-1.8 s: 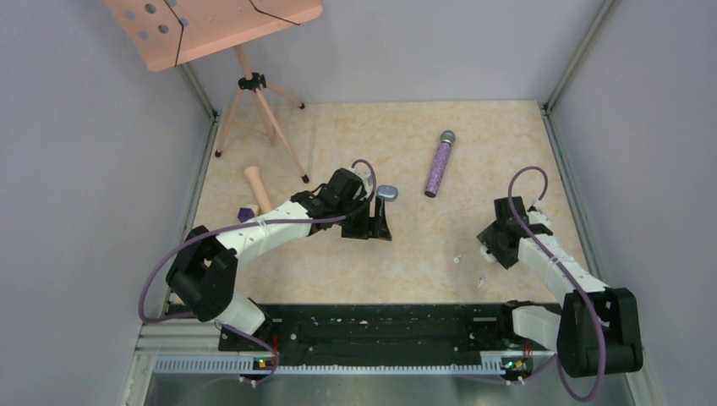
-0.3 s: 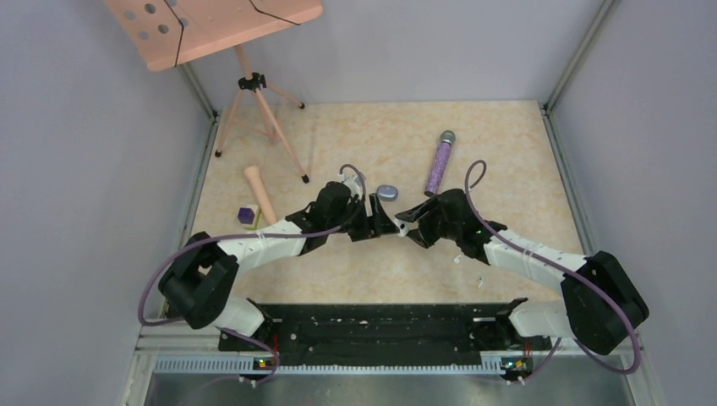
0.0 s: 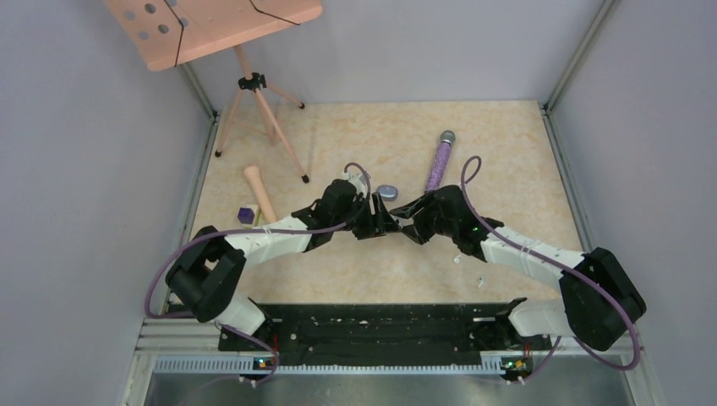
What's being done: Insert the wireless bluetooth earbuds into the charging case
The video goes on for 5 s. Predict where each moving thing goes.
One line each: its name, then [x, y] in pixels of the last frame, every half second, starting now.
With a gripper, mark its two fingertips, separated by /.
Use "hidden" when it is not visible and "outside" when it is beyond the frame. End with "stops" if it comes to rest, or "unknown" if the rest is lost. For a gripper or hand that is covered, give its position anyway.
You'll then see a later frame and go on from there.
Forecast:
robot's left gripper: [386, 233]/[400, 229] [393, 229]/[398, 228] [392, 232]/[395, 231] [395, 236]/[397, 236] [394, 236]/[396, 236] [392, 238]/[394, 239] stops
robot's right gripper: [392, 214]/[399, 227] [388, 213]/[398, 231] [416, 199]/[429, 209] [401, 226]/[413, 227] [400, 228]/[413, 229] [408, 228]/[423, 229] [404, 222]/[411, 221] [401, 229]/[404, 228] [399, 231]/[400, 231] stops

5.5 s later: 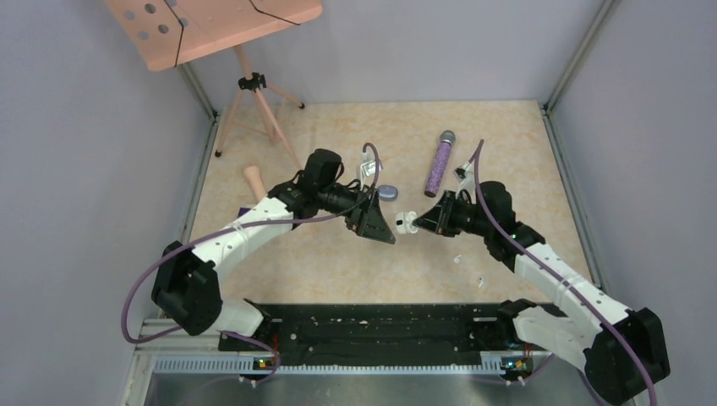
white earbud charging case: [407, 222] [426, 223] [426, 224] [426, 224] [426, 224] [433, 233] [453, 272] [454, 274] [455, 275] [452, 276] [430, 259]
robot's left gripper: [385, 232]/[394, 239] [384, 221]/[404, 221] [400, 223]/[419, 220] [412, 225]/[425, 223] [418, 225]/[424, 224] [419, 224]/[424, 223] [423, 220]/[423, 220] [398, 225]/[399, 224] [379, 225]/[387, 223] [377, 227]/[385, 225] [372, 231]/[390, 229]
robot's right gripper: [414, 222]/[416, 222] [436, 221]/[438, 222] [434, 224]/[436, 225] [433, 224]/[435, 225] [426, 220]/[444, 226] [435, 209]/[446, 215] [431, 214]/[438, 219] [454, 235]/[467, 245] [449, 264]/[469, 274] [447, 273]/[461, 277] [420, 248]/[432, 253]

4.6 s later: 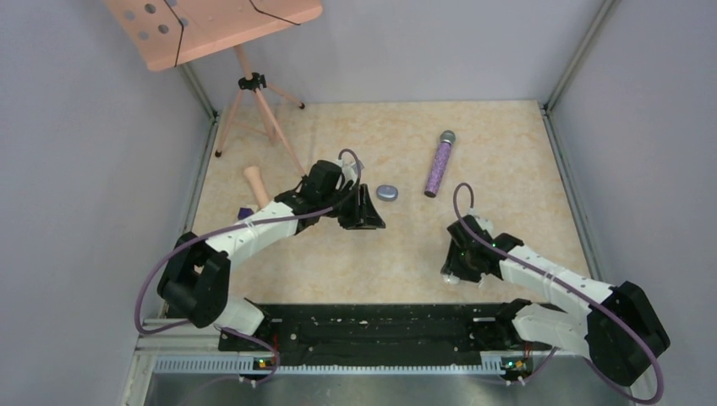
white earbud charging case: [451, 276] [425, 254] [401, 235] [400, 232] [400, 231] [400, 231] [407, 226] [411, 221] [411, 222] stops
robot's left gripper: [376, 227]/[384, 225] [371, 235]/[389, 233] [379, 242]/[394, 241] [390, 237]/[400, 236] [397, 232]/[400, 231] [397, 238]/[400, 239] [409, 232]/[410, 232] [411, 228]/[411, 228] [409, 228]/[411, 227] [405, 218]/[408, 217] [401, 216]/[405, 216]
robot's right gripper: [446, 272]/[458, 276] [411, 241]/[421, 246] [396, 227]/[402, 236] [393, 222]/[398, 231] [393, 222]/[399, 232] [409, 208]/[419, 223] [415, 220]/[420, 223] [413, 220]/[414, 220] [414, 221]/[414, 221] stops

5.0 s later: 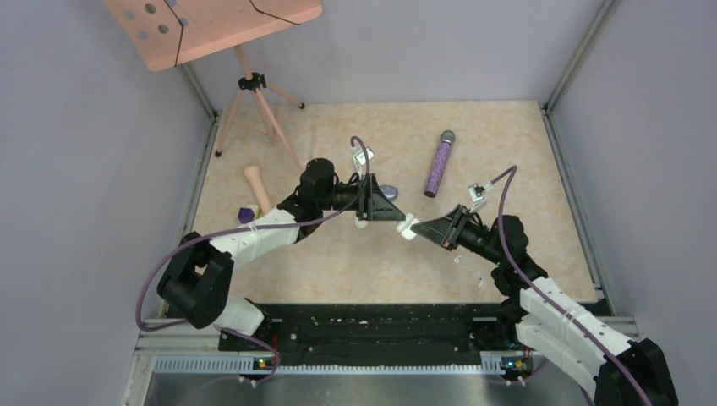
white earbud charging case: [408, 227] [409, 227] [418, 220] [427, 210] [410, 224] [406, 237] [408, 237] [410, 236] [409, 236] [405, 235] [391, 213]
robot's left gripper: [401, 216]/[405, 216] [399, 213]/[404, 213] [380, 185]/[389, 178] [375, 187]/[385, 176] [336, 185]/[350, 193] [348, 203]/[356, 214] [382, 226]/[390, 249] [399, 221]/[403, 243] [406, 227]/[408, 240] [405, 232]/[405, 237] [385, 210]/[388, 215]
robot's right gripper: [413, 226]/[414, 227] [414, 227]/[416, 227] [423, 219]/[425, 219] [429, 211]/[432, 209] [415, 207]/[417, 209] [408, 237]/[409, 240] [411, 235]/[411, 238] [412, 233]/[412, 236] [412, 233]/[412, 236] [414, 222]/[412, 240] [426, 218]/[429, 226]

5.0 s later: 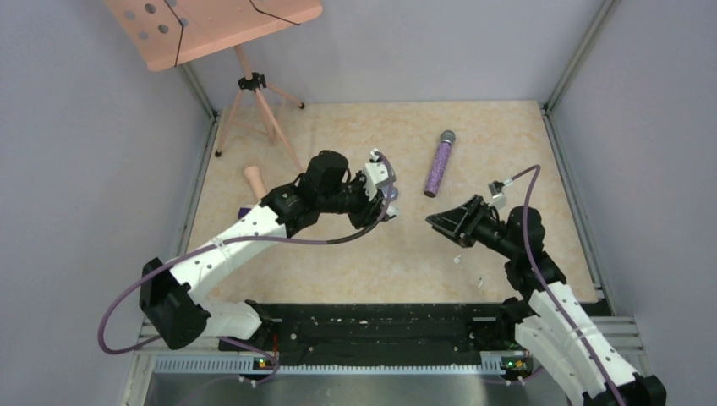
white earbud charging case: [390, 211] [397, 248] [400, 243] [399, 243] [402, 235] [404, 225] [405, 221] [406, 221] [406, 220] [405, 219] [402, 216]
robot's left gripper: [385, 211]/[388, 217] [394, 243]/[395, 247] [398, 239]/[399, 242] [398, 239]/[399, 242] [386, 223]/[397, 237] [374, 215]/[387, 216] [394, 219]/[400, 218] [402, 219]/[405, 219] [403, 219]/[405, 219] [404, 216]/[404, 215] [400, 215]/[401, 214]
robot's right gripper: [428, 217]/[433, 224] [415, 233]/[426, 222] [405, 244]/[411, 232] [401, 242]/[403, 238] [407, 232]/[408, 231] [406, 223]/[406, 224] [408, 220]/[407, 220] stops

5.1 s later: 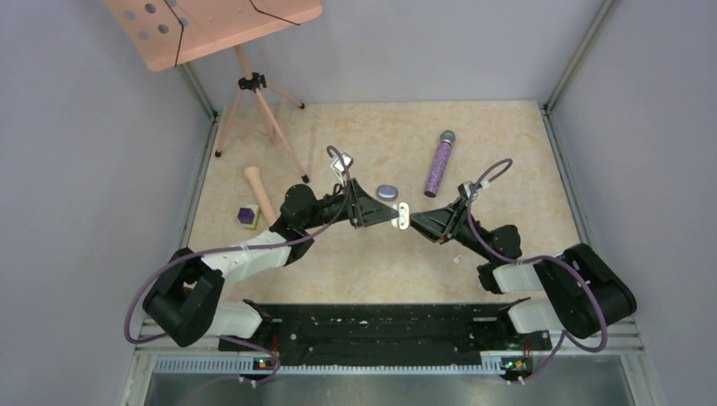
white earbud charging case: [401, 215] [396, 221] [392, 226] [390, 230] stops
robot's left gripper: [399, 214]/[399, 213] [395, 219]/[397, 218] [387, 225]/[391, 224] [386, 231]/[390, 230] stops
robot's right gripper: [410, 215]/[407, 218] [416, 214]/[419, 218] [455, 247]/[470, 259] [453, 262]/[468, 273] [443, 254]/[457, 263] [429, 241]/[443, 249] [436, 242]/[449, 246] [448, 250]/[462, 254] [446, 250]/[457, 252] stops

